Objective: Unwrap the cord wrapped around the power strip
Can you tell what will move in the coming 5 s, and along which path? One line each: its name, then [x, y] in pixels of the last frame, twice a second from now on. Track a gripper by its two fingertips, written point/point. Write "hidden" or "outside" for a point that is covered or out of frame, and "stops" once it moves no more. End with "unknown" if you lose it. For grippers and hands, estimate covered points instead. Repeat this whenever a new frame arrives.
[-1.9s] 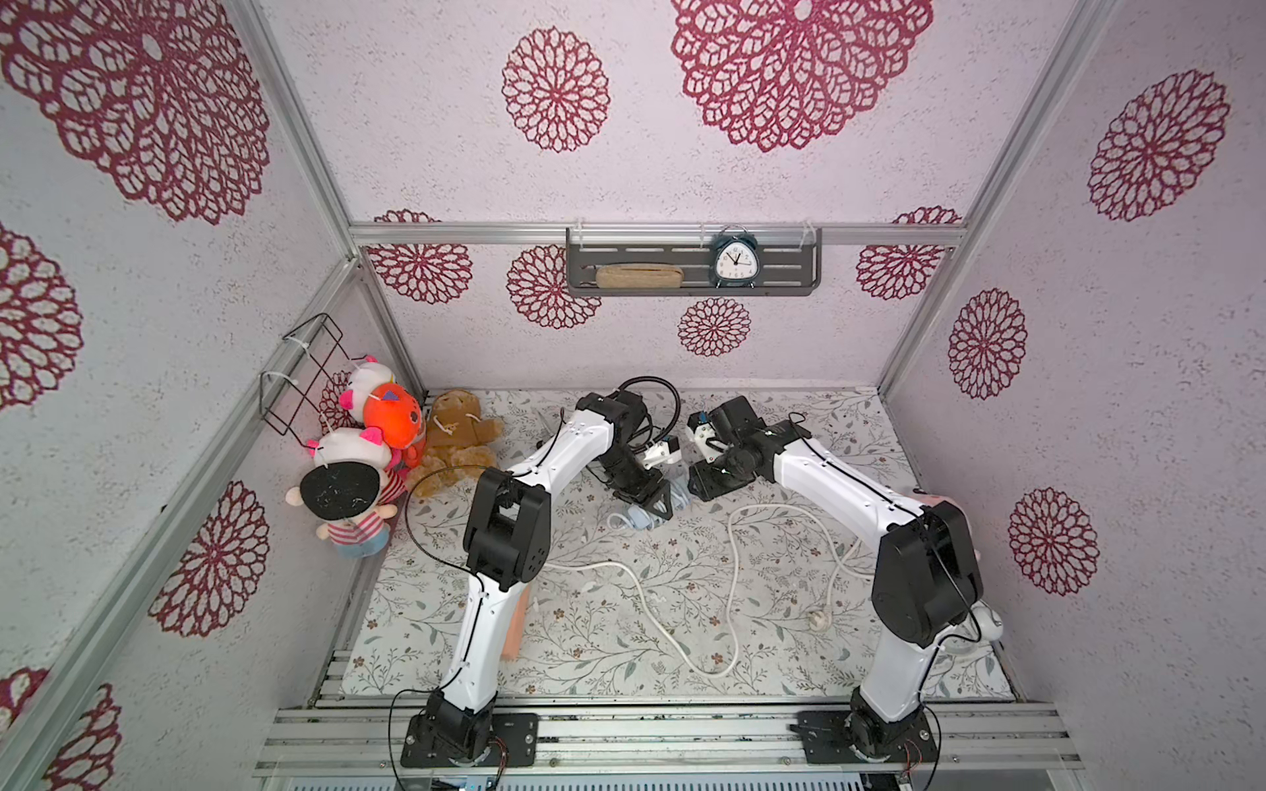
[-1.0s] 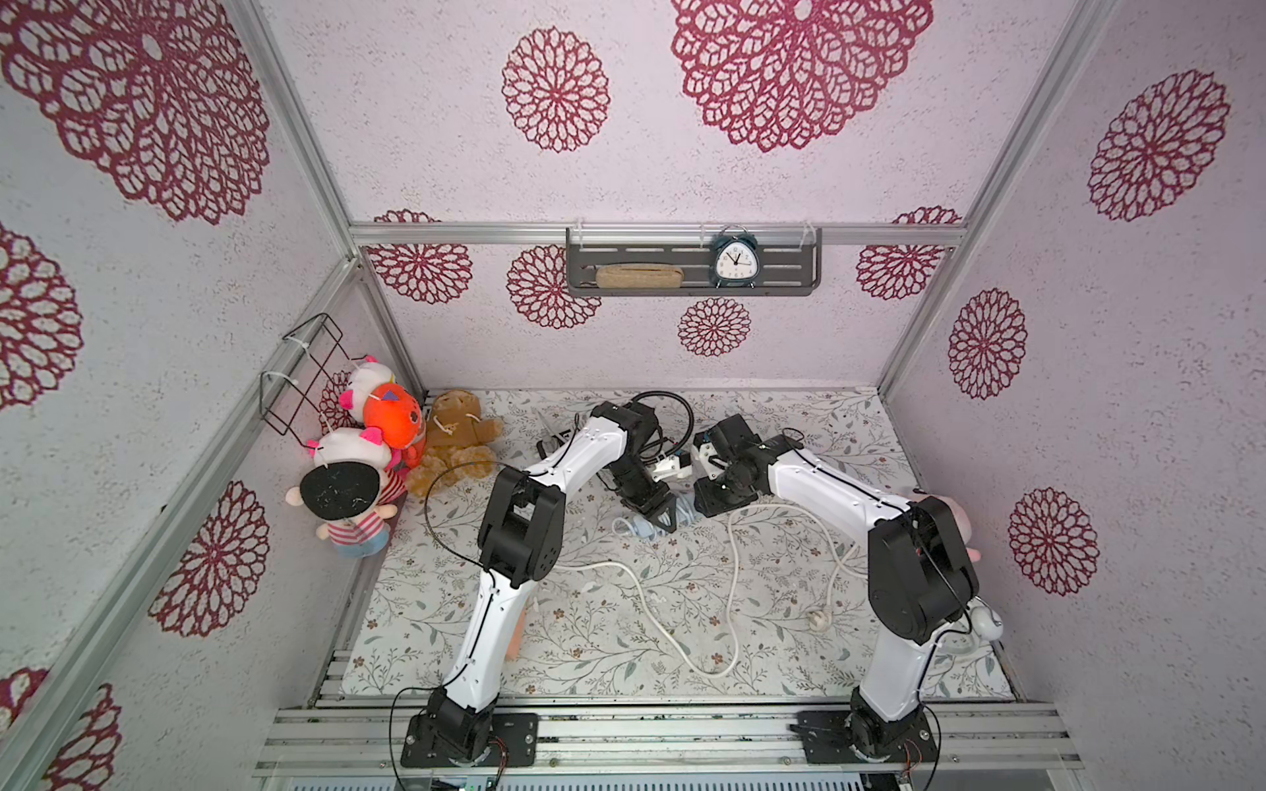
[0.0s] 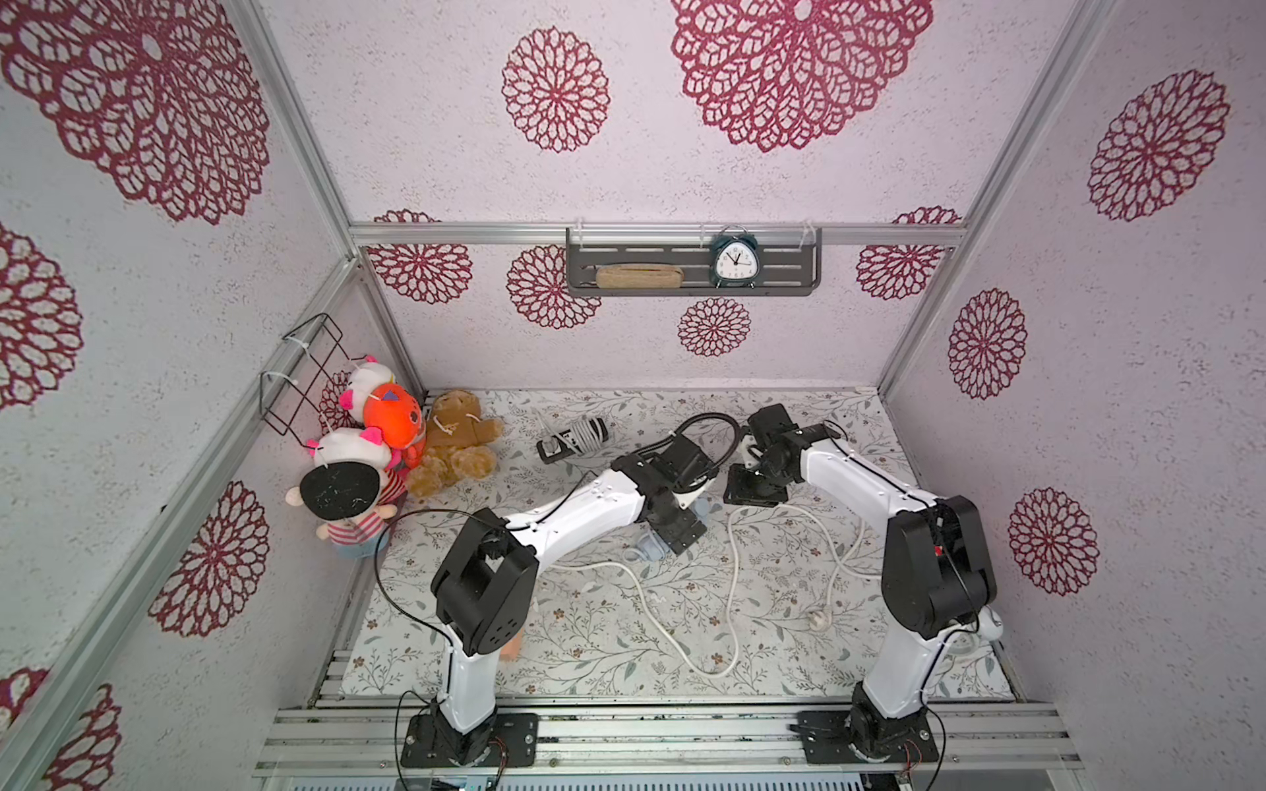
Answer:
light blue power strip: [677, 530] [677, 530] [678, 530] [681, 520] [686, 504] [688, 499] stops
light blue cord with plug: [667, 538] [667, 538] [668, 538] [669, 530] [670, 517] [673, 512] stops
robot's left gripper: [654, 501]/[687, 537] [651, 502]/[685, 534] [644, 524]/[679, 557] [648, 532]/[668, 551] [659, 524]/[680, 540] [666, 514]/[686, 531] [679, 502]/[699, 520] [660, 485]/[699, 509] [671, 497]/[695, 497] [693, 485]/[708, 484] [696, 489]/[707, 488]
robot's right gripper: [724, 501]/[743, 502] [752, 500]/[775, 504] [753, 500]/[776, 505] [747, 504]/[772, 507] [726, 494]/[749, 491] [715, 481]/[739, 487] [702, 467]/[721, 478] [702, 468]/[718, 478] [701, 453]/[713, 458] stops

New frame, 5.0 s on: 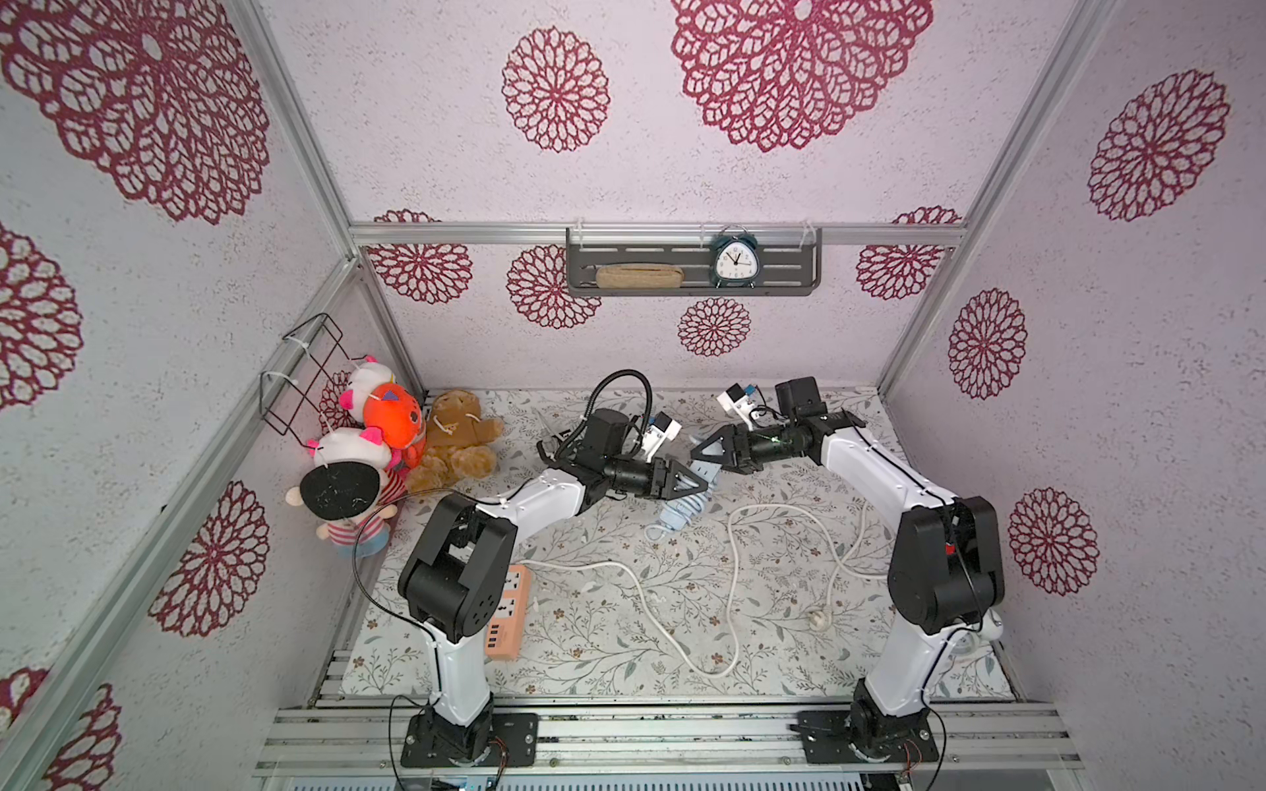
light blue power strip: [690, 494] [678, 498] [677, 506] [674, 513] [672, 514] [672, 514] [674, 514] [663, 524] [662, 531] [668, 531] [674, 530]
light blue cord with plug: [680, 508] [669, 516] [665, 524] [660, 528] [659, 528] [660, 527] [664, 526] [654, 542] [648, 551] [654, 545] [663, 536]
robot's left gripper: [696, 489]/[707, 488] [677, 503]/[695, 499] [676, 512]/[694, 510] [673, 514]/[691, 514] [673, 514]/[691, 514] [674, 511]/[694, 511] [674, 516]/[691, 513] [654, 532]/[672, 530] [657, 531]/[671, 533] [646, 502]/[661, 502] [659, 467]/[660, 467]
robot's right gripper: [692, 454]/[704, 461] [714, 463]/[739, 453] [696, 485]/[715, 472] [689, 492]/[704, 481] [691, 493]/[703, 484] [695, 489]/[709, 480] [695, 487]/[710, 480] [691, 480]/[702, 470] [690, 465]/[703, 460] [707, 496]/[720, 494] [724, 482]/[741, 483]

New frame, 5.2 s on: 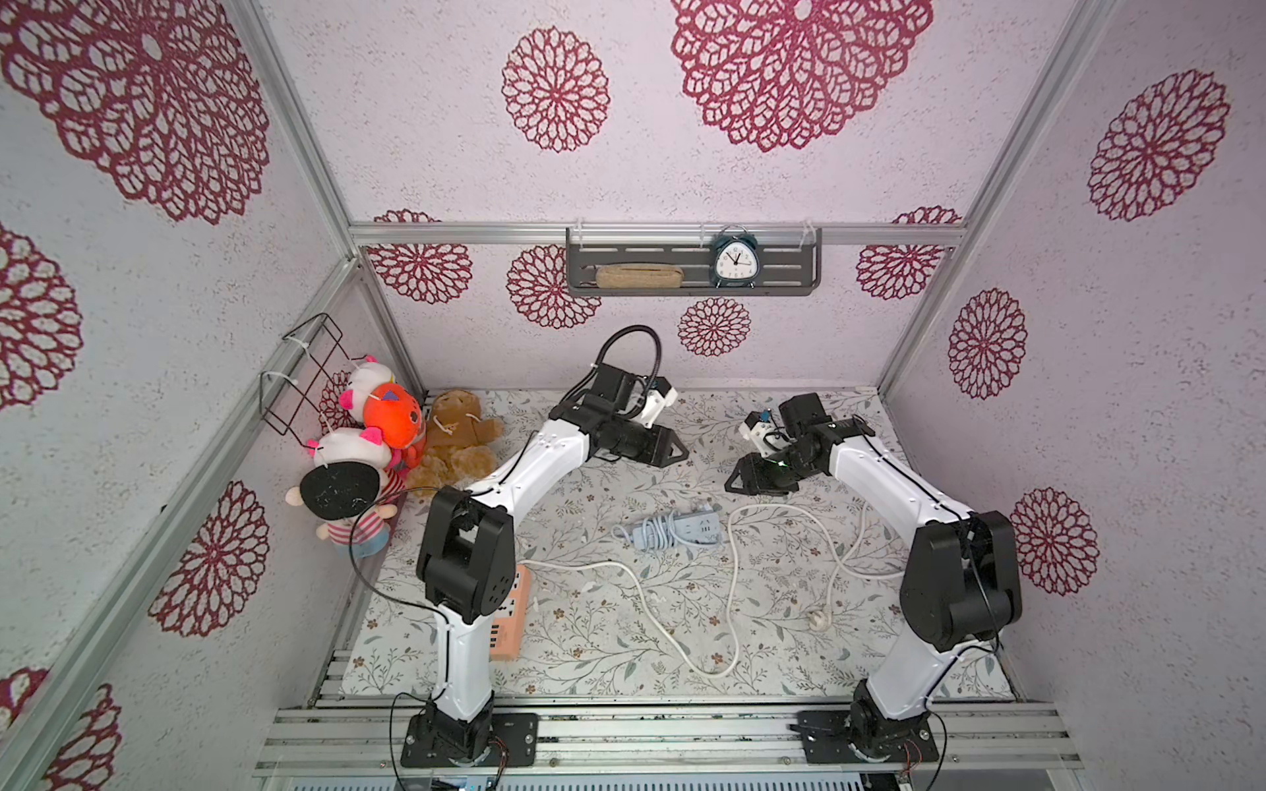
light blue power strip: [677, 530] [677, 531] [677, 533] [677, 536] [679, 539] [670, 526] [633, 487] [637, 489] [640, 492] [641, 478] [634, 458]
light blue cord with plug: [667, 532] [667, 533] [667, 534] [667, 536] [669, 541] [661, 531] [636, 491] [641, 493] [646, 496] [651, 488] [652, 476]
robot's left gripper: [674, 453]/[689, 457] [681, 513]/[696, 525] [690, 505]/[707, 517] [702, 523]/[714, 533] [702, 532]/[713, 542] [703, 529]/[710, 534] [645, 450]/[652, 447] [655, 466]/[661, 460] [656, 459]/[662, 454] [638, 445]/[644, 438] [617, 431]/[621, 422]
robot's right gripper: [727, 488]/[744, 489] [778, 501]/[798, 507] [778, 515]/[798, 522] [780, 517]/[800, 523] [780, 520]/[800, 527] [773, 519]/[793, 525] [733, 472]/[749, 468] [688, 475]/[703, 461] [672, 482]/[679, 474] [671, 473]/[672, 471] [668, 509]/[670, 507]

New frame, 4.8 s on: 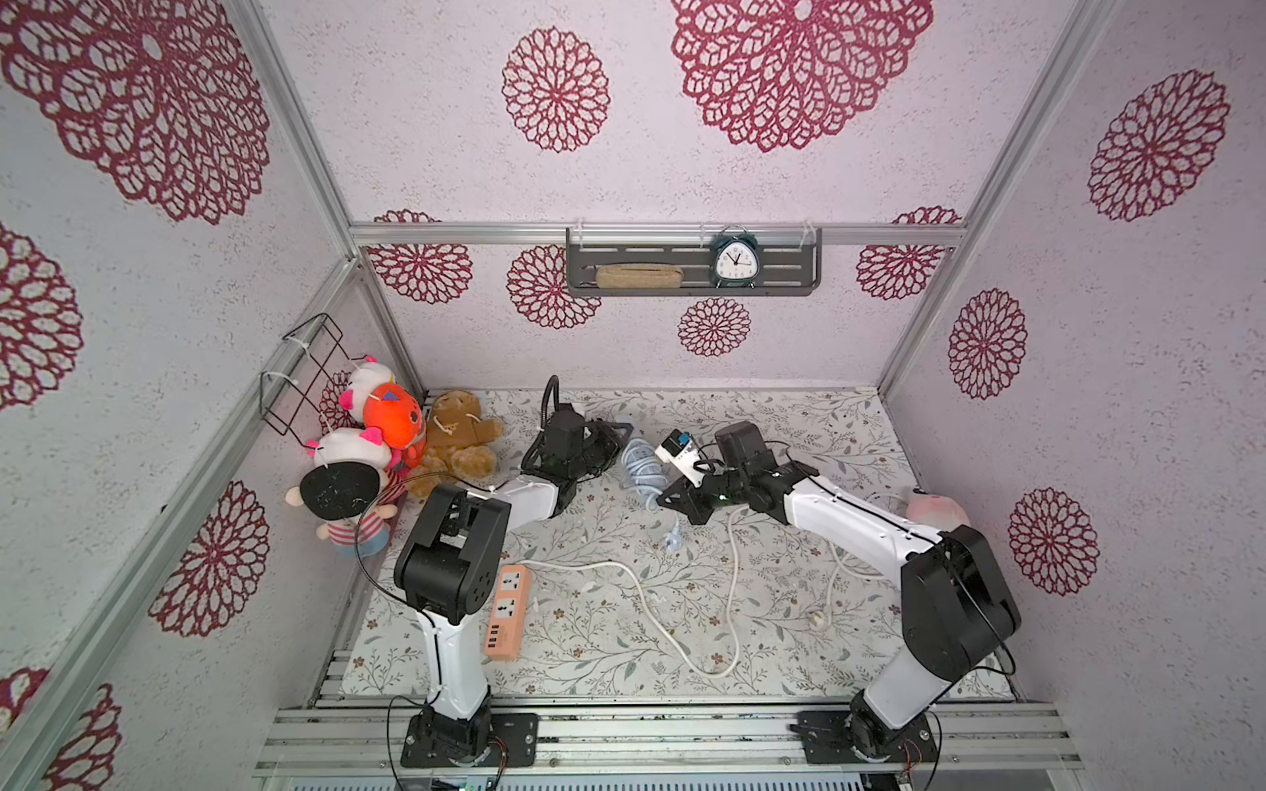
light blue power strip: [641, 467] [627, 449] [619, 447] [611, 445] [609, 436] [617, 415] [593, 426] [549, 452] [564, 445] [579, 445] [588, 450]
light blue cord with plug: [653, 483] [651, 469] [643, 469] [639, 463] [646, 444] [652, 458] [645, 451] [633, 448] [638, 463] [641, 475] [644, 480]
robot's left gripper: [625, 436]/[630, 427] [599, 432]/[602, 423] [586, 434]/[588, 425] [584, 434]/[585, 425] [584, 424]/[587, 416] [593, 396]/[598, 388] [563, 416]/[565, 407] [518, 445]/[520, 435] [529, 448]/[530, 438] [557, 424]/[560, 414] [565, 434]/[569, 424]
robot's right gripper: [659, 502]/[660, 499] [689, 484]/[692, 483] [672, 500]/[674, 499] [687, 486]/[689, 485] [707, 431]/[709, 430] [707, 514]/[710, 512] [729, 484]/[732, 484] [763, 431]/[766, 431] [760, 485]/[773, 485] [704, 481]/[726, 462] [636, 504]/[651, 476]

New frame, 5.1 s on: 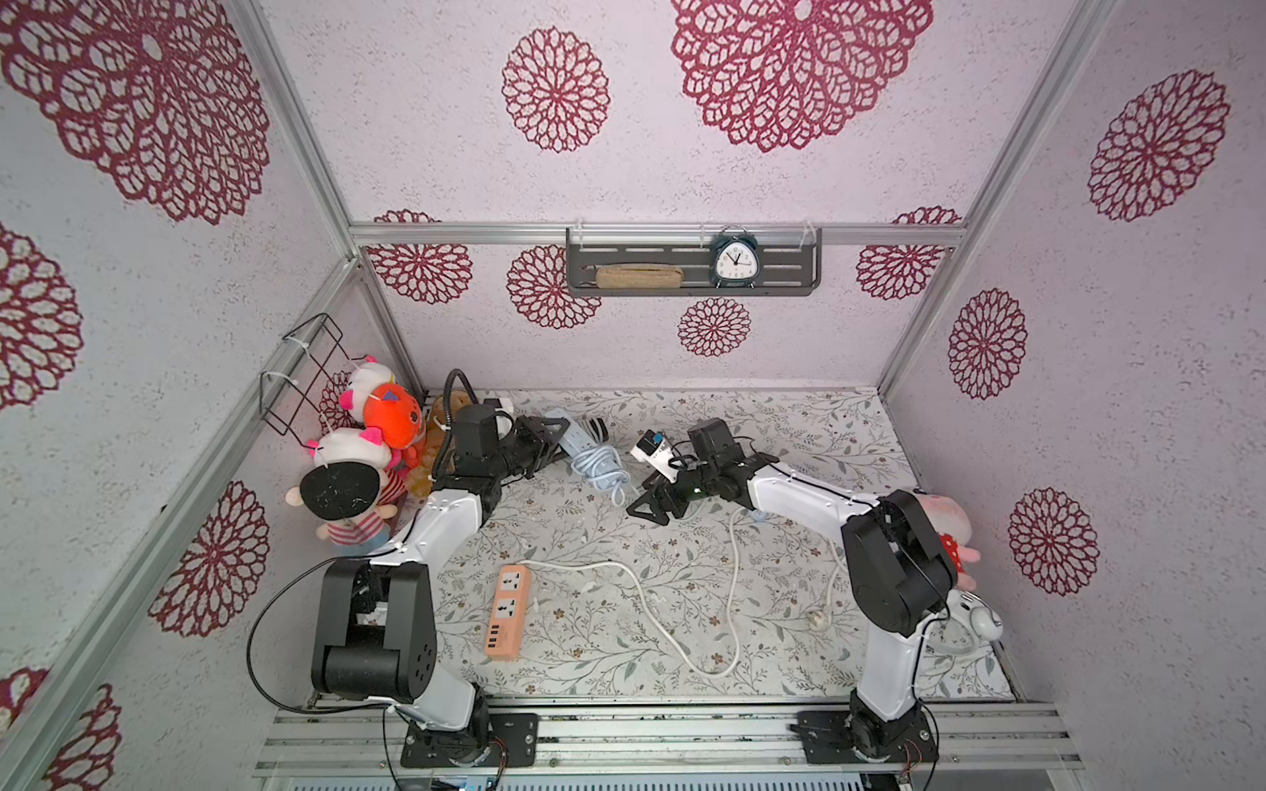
light blue power strip: [589, 451] [591, 441] [592, 429] [584, 436] [556, 464] [531, 461] [531, 456] [557, 437] [564, 442] [565, 450] [564, 430]
light blue cord with plug: [645, 481] [650, 478] [657, 475] [663, 473] [672, 473] [681, 470] [679, 476] [681, 473] stops
robot's left gripper: [565, 433]/[568, 424] [569, 450]/[573, 441] [576, 432]/[580, 423] [564, 416]/[568, 407] [524, 453]/[528, 444] [487, 465]/[489, 455] [503, 447]/[506, 436] [531, 431]/[535, 421] [539, 436]/[542, 426] [536, 445]/[539, 436] [534, 421]/[537, 411]
robot's right gripper: [629, 511]/[644, 486] [643, 459]/[645, 457] [658, 514]/[659, 511] [690, 504]/[692, 502] [724, 447]/[727, 446] [762, 457]/[765, 456] [738, 470]/[754, 460] [657, 474]/[672, 452] [632, 470]/[645, 457] [655, 461]/[656, 460] [728, 464]/[750, 456]

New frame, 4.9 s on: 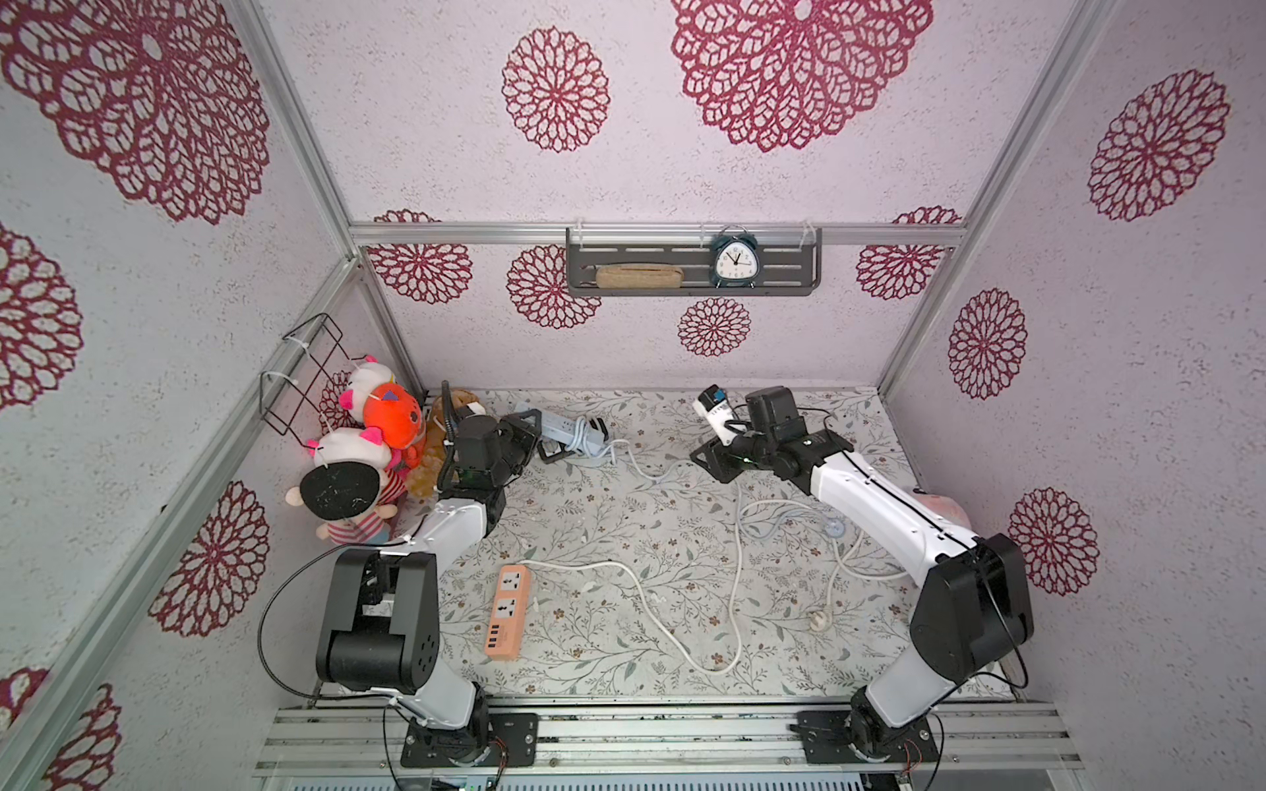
light blue power strip: [564, 431] [564, 426] [567, 425] [568, 425] [568, 425] [580, 420] [592, 414] [598, 416] stops
light blue cord with plug: [686, 469] [688, 469] [690, 469] [691, 469] [692, 469] [714, 459] [723, 455] [724, 455] [723, 459] [716, 465] [706, 472]
robot's left gripper: [535, 423]/[539, 413] [536, 419]/[539, 410] [539, 417]/[542, 408] [541, 418]/[545, 409] [542, 418]/[545, 409] [551, 414]/[554, 405] [561, 408]/[564, 398] [571, 406]/[575, 396] stops
robot's right gripper: [692, 457]/[706, 448] [833, 509]/[871, 520] [815, 526]/[854, 537] [819, 521]/[846, 528] [825, 526]/[844, 530] [869, 480]/[888, 486] [851, 480]/[892, 491] [721, 437]/[742, 428] [660, 454]/[676, 438] [663, 461]/[665, 459] [674, 477]/[675, 475]

